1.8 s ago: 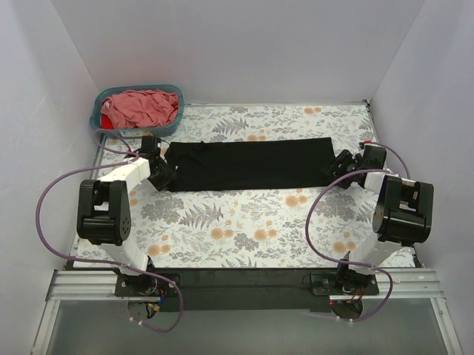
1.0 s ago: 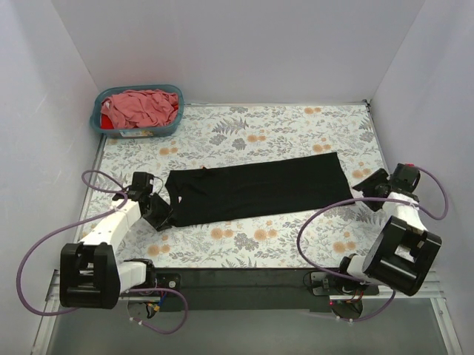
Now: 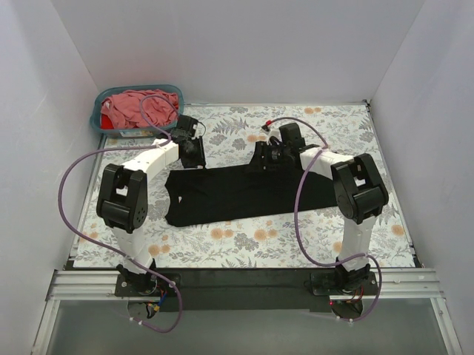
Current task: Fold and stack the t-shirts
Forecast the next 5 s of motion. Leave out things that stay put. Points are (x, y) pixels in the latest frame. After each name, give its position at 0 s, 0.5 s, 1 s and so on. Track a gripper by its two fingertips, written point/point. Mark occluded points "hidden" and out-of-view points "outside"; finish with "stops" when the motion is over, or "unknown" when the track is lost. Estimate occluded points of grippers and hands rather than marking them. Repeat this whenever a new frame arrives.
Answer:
robot's left gripper: (197, 166)/(205, 165) (201, 169)/(203, 169) (203, 164)/(204, 164) (201, 162)/(203, 162) (199, 161)/(200, 161) (197, 161)/(199, 161) (197, 158)/(201, 158) (184, 157)/(201, 156) (187, 163)/(197, 161) (195, 165)/(199, 164) (196, 165)/(198, 165)
robot's right gripper: (245, 171)/(253, 170) (229, 171)/(235, 170) (224, 171)/(230, 171) (222, 171)/(225, 171) (224, 171)/(226, 170) (226, 172)/(228, 171) (230, 168)/(233, 167) (232, 171)/(237, 169) (229, 167)/(233, 167) stops

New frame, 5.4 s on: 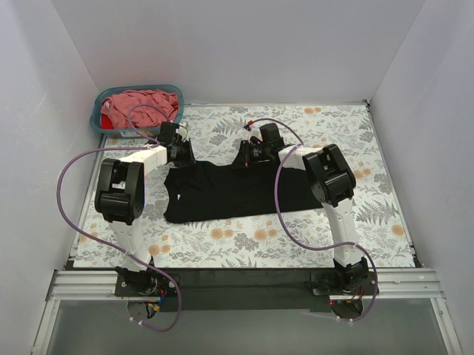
robot's left gripper: (196, 165)/(198, 165) (196, 165)/(198, 165) (195, 161)/(196, 161) (194, 162)/(195, 162) (193, 170)/(195, 170) (192, 186)/(193, 186) (187, 190)/(196, 186) (191, 182)/(197, 179) (197, 193)/(200, 192) (191, 187)/(199, 182) (178, 207)/(187, 201)
robot's right gripper: (230, 168)/(231, 168) (229, 169)/(229, 169) (230, 163)/(230, 163) (233, 168)/(233, 168) (234, 171)/(234, 171) (231, 184)/(231, 184) (231, 192)/(232, 192) (225, 178)/(227, 177) (224, 195)/(226, 195) (244, 183)/(247, 183) (274, 194)/(284, 191)

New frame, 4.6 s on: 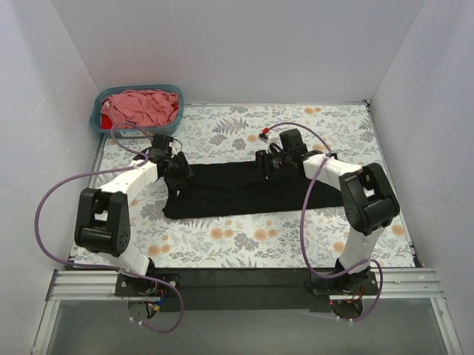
black t-shirt: (256, 186) (258, 186) (262, 199) (267, 216) (267, 215) (265, 200) (269, 175) stops
robot's left gripper: (188, 185)/(197, 179) (177, 216)/(186, 209) (190, 173)/(199, 168) (201, 151)/(218, 145) (156, 146)/(180, 135) (166, 188)/(190, 179) (179, 196)/(202, 189) (199, 218)/(221, 212) (218, 237)/(236, 233) (227, 238)/(244, 235) (232, 240)/(242, 238)
robot's right gripper: (248, 180)/(253, 179) (278, 198)/(289, 195) (267, 222)/(278, 217) (241, 215)/(251, 208) (225, 178)/(232, 175) (228, 158)/(234, 158) (245, 129)/(252, 130) (273, 151)/(284, 150) (295, 231)/(306, 232) (299, 238)/(299, 238) (298, 238)/(298, 238)

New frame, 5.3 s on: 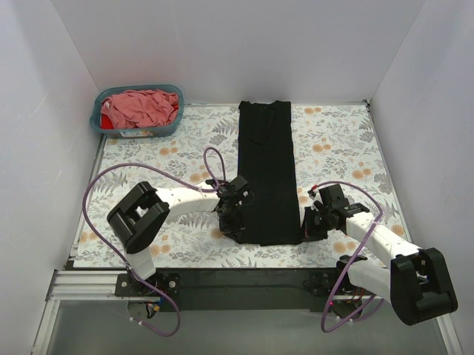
black t-shirt: (269, 175) (263, 173) (260, 167) (259, 161) (258, 159) (258, 159) (258, 159) (253, 172) (252, 177) stops
robot's left gripper: (239, 241)/(240, 241) (227, 254)/(229, 254) (232, 181)/(234, 180) (228, 164)/(230, 164) (229, 163)/(231, 163) (221, 163)/(233, 160) (238, 197)/(243, 196) (233, 216)/(238, 215) (231, 212)/(236, 211) (225, 222)/(228, 220) (218, 221)/(224, 218)
robot's right gripper: (297, 239)/(297, 239) (293, 249)/(293, 249) (288, 185)/(288, 185) (287, 167)/(287, 167) (286, 165)/(286, 165) (281, 157)/(287, 158) (262, 173)/(264, 173) (254, 144)/(257, 144) (260, 185)/(265, 184) (274, 215)/(278, 218) (276, 211)/(280, 213)

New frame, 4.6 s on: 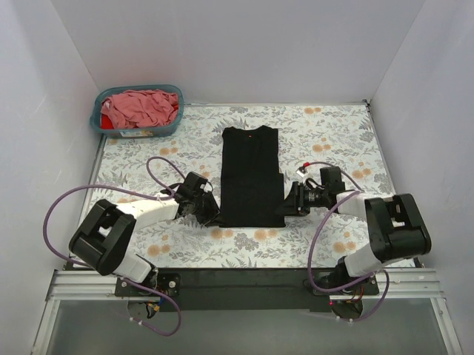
black t-shirt: (252, 178) (252, 178) (252, 178) (252, 178) (252, 178) (252, 178) (252, 178) (250, 178) (249, 180) (243, 190) (243, 205)
robot's left gripper: (223, 223)/(227, 221) (213, 220)/(223, 214) (202, 218)/(218, 213) (198, 221)/(220, 216) (203, 223)/(224, 220) (208, 225)/(227, 223) (214, 226)/(225, 225) (216, 226)/(223, 225) (218, 226)/(221, 225) (214, 244)/(217, 244) (220, 252)/(223, 252)
robot's right gripper: (275, 211)/(278, 213) (276, 211)/(280, 213) (280, 207)/(292, 207) (278, 223)/(289, 222) (280, 226)/(289, 225) (282, 226)/(282, 226) (279, 226)/(279, 226) (277, 226)/(277, 226) (276, 226)/(276, 226) (276, 241)/(276, 241) (284, 246)/(284, 246)

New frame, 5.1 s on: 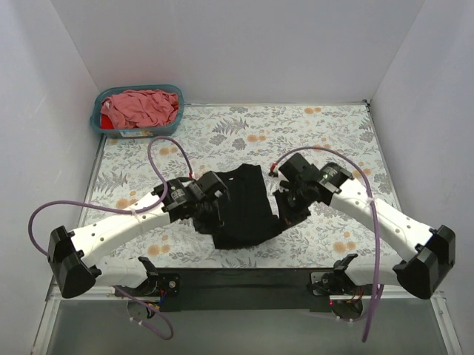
black t-shirt: (243, 209) (240, 196) (238, 186) (244, 212) (248, 231) (247, 222) (247, 220) (247, 220) (247, 219) (249, 213) (252, 205)
robot's left gripper: (220, 234)/(222, 233) (208, 203)/(210, 202) (208, 183)/(211, 182) (217, 253)/(220, 253) (226, 234)/(229, 234) (214, 206)/(217, 205) (216, 201)/(218, 200) (209, 184)/(224, 179) (228, 205)/(230, 205) (229, 190)/(230, 189) (223, 176)/(233, 171)
robot's right gripper: (280, 230)/(280, 230) (267, 192)/(267, 192) (263, 178)/(263, 178) (287, 258)/(287, 258) (271, 237)/(271, 237) (276, 207)/(276, 207) (275, 202)/(275, 202) (275, 184)/(283, 183) (264, 208)/(268, 207) (268, 192)/(271, 193) (267, 180)/(271, 180)

